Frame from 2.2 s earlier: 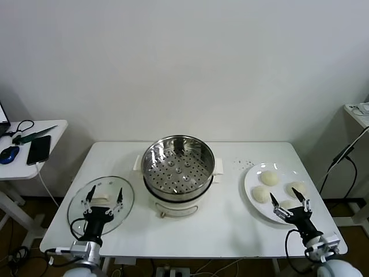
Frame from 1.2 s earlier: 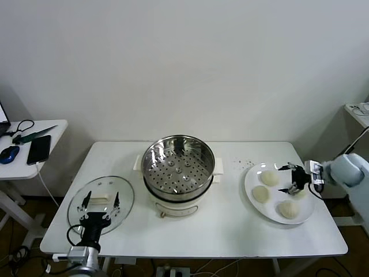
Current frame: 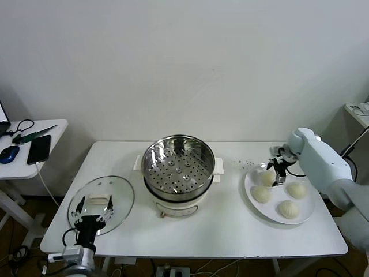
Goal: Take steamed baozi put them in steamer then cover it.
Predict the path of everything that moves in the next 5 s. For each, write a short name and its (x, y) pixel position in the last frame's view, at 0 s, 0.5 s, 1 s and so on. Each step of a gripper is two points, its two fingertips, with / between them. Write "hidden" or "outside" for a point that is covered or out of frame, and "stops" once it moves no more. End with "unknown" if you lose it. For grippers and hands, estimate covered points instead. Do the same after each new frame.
white baozi: (270, 178) (269, 177) (265, 166) (244, 138) (201, 132) (181, 145) (179, 155) stops
robot's left gripper: (84, 197)/(110, 196) (82, 201)/(108, 199) (79, 203)/(105, 201) (81, 204)/(107, 202) (81, 205)/(107, 202) (79, 209)/(106, 205) (79, 210)/(106, 206) (78, 212)/(105, 208) (79, 211)/(106, 207) (80, 209)/(107, 205) (77, 211)/(104, 207)
robot's right gripper: (269, 172)/(273, 188) (268, 173)/(272, 186) (265, 156)/(270, 168) (227, 126)/(239, 137) (183, 133)/(199, 137) (169, 149)/(185, 150) (171, 155)/(189, 157) (172, 150)/(192, 153) (196, 131)/(215, 142) (243, 143)/(253, 162) (260, 169)/(266, 188)

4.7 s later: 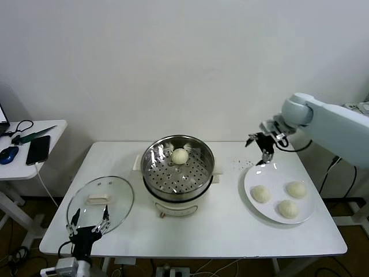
white baozi: (261, 194) (261, 194) (261, 194) (261, 194) (254, 174) (244, 144) (211, 151) (179, 159) (164, 168) (163, 171) (163, 171)
robot's right gripper: (253, 154)/(261, 174) (263, 179)/(269, 198) (261, 185)/(266, 203) (260, 188)/(264, 204) (259, 175)/(262, 190) (235, 131)/(237, 146) (186, 128)/(189, 144) (166, 153)/(169, 169) (162, 162)/(166, 180) (167, 158)/(172, 177) (209, 145)/(217, 164)

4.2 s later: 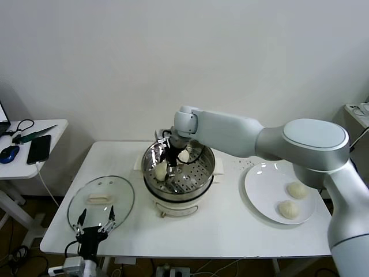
white baozi: (289, 209) (289, 209) (289, 209) (289, 209) (289, 209) (287, 205) (277, 188) (266, 170) (246, 162) (212, 169) (184, 176)
robot's left gripper: (86, 209)/(112, 206) (84, 209)/(110, 206) (85, 207)/(111, 203) (86, 205)/(113, 202) (86, 207)/(113, 205) (89, 210)/(115, 208) (87, 211)/(114, 208) (86, 212)/(112, 209) (85, 214)/(112, 212) (83, 216)/(110, 213) (83, 216)/(109, 213)
robot's right gripper: (162, 162)/(167, 181) (179, 149)/(185, 168) (233, 150)/(240, 170) (275, 179)/(283, 199) (290, 198)/(299, 218) (286, 199)/(295, 219) (285, 201)/(293, 217) (269, 177)/(280, 190) (228, 143)/(245, 150) (186, 156)/(204, 158) (174, 179)/(192, 177)

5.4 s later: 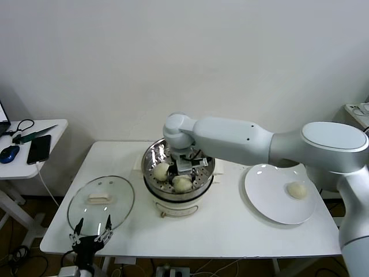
white baozi: (297, 190) (297, 190) (297, 190) (297, 190) (297, 190) (297, 190) (297, 190) (297, 190) (288, 173) (245, 131) (203, 135)
robot's left gripper: (83, 218)/(109, 215) (83, 218)/(109, 215) (84, 215)/(111, 211) (84, 214)/(110, 211) (82, 217)/(109, 214) (82, 219)/(109, 215) (83, 219)/(109, 216) (83, 220)/(109, 216) (84, 219)/(111, 216) (92, 218)/(118, 216) (95, 213)/(121, 213)
robot's right gripper: (172, 185)/(193, 182) (172, 173)/(195, 173) (209, 140)/(227, 153) (263, 149)/(273, 168) (291, 171)/(298, 191) (298, 179)/(304, 198) (296, 181)/(301, 199) (296, 183)/(301, 199) (284, 163)/(287, 178) (240, 124)/(243, 139) (202, 131)/(206, 147)

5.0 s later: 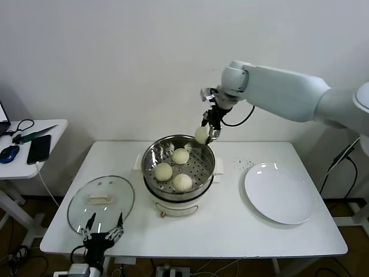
white baozi: (203, 135) (201, 149) (199, 162) (197, 166) stops
robot's left gripper: (95, 213)/(121, 213) (96, 210)/(121, 210) (96, 209)/(121, 209) (96, 209)/(122, 208) (95, 209)/(121, 208) (90, 205)/(116, 205) (87, 200)/(114, 202) (87, 191)/(112, 199) (93, 190)/(102, 206) (96, 184)/(100, 199) (95, 180)/(99, 194)
robot's right gripper: (202, 131)/(206, 147) (197, 150)/(202, 165) (198, 159)/(203, 174) (195, 155)/(200, 173) (195, 142)/(198, 161) (207, 125)/(203, 144) (233, 126)/(220, 141) (261, 146)/(244, 156) (275, 170)/(256, 176) (280, 178)/(261, 184) (279, 183)/(260, 189)

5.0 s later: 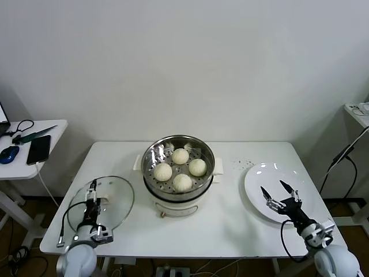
glass lid with white handle: (101, 206) (101, 206) (98, 202) (91, 198) (88, 182) (120, 167) (161, 162) (176, 163) (179, 164) stops
robot's left gripper: (95, 180)/(99, 194) (96, 178)/(101, 190) (98, 183)/(100, 187) (92, 177)/(92, 178) (76, 157)/(77, 159) (119, 142)/(120, 144) (162, 136)/(162, 138) (178, 139)/(178, 140) (181, 140)/(181, 142) stops

